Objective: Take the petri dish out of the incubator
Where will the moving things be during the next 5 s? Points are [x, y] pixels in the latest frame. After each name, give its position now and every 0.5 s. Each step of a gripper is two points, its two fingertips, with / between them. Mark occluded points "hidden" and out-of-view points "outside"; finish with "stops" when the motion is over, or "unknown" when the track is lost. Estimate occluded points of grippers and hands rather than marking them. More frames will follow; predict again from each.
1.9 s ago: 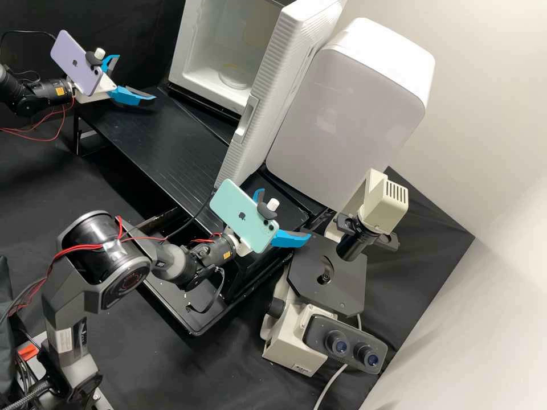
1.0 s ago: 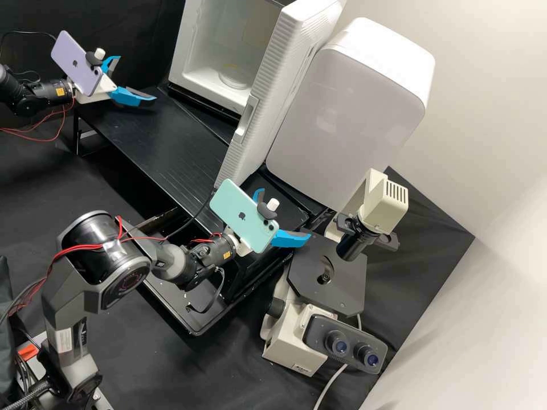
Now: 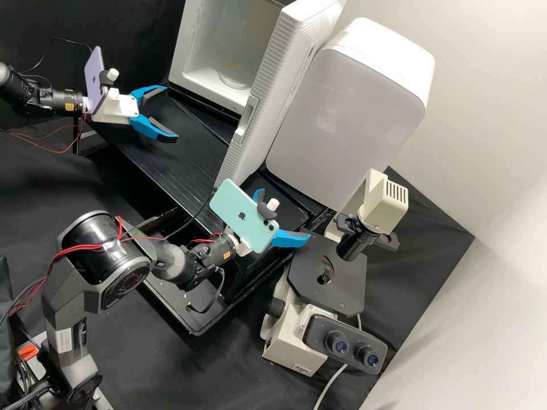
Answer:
left gripper: [168, 88]/[178, 137] [191, 90]/[198, 138] [197, 73]/[220, 114] [202, 68]/[227, 106] [206, 64]/[235, 98] [210, 60]/[243, 90] [208, 57]/[240, 90] [208, 56]/[241, 89] [212, 57]/[245, 90] [215, 57]/[249, 90] [218, 57]/[250, 90]

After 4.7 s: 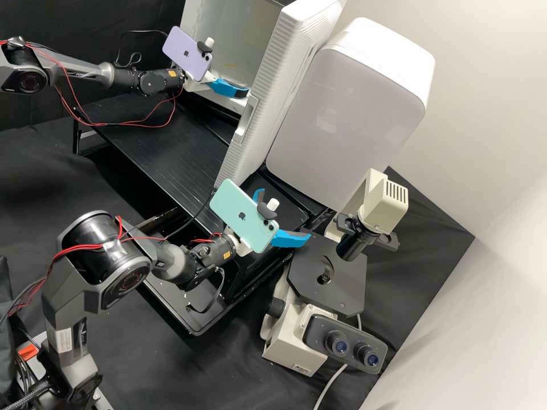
left gripper: [216, 56]/[250, 90] [218, 57]/[251, 90] [221, 57]/[252, 90] [223, 58]/[253, 91] [224, 59]/[252, 92] stops

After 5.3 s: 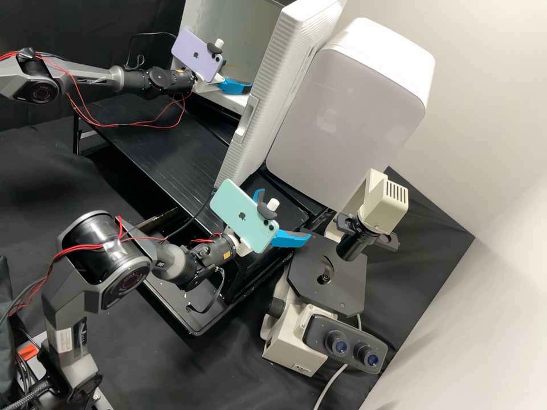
clear petri dish: [237, 75] [237, 75] [236, 75] [232, 78] [227, 83] [210, 86] [189, 97] [166, 113] [160, 128] [156, 138] [156, 139]
left gripper: [227, 61]/[254, 85] [226, 61]/[252, 86] [227, 60]/[252, 84] [225, 62]/[249, 86] [221, 67]/[244, 93] [208, 67]/[225, 100] [188, 79]/[203, 112] [167, 91]/[178, 127] [162, 108]/[172, 142] [158, 118]/[168, 152] [157, 118]/[168, 155]

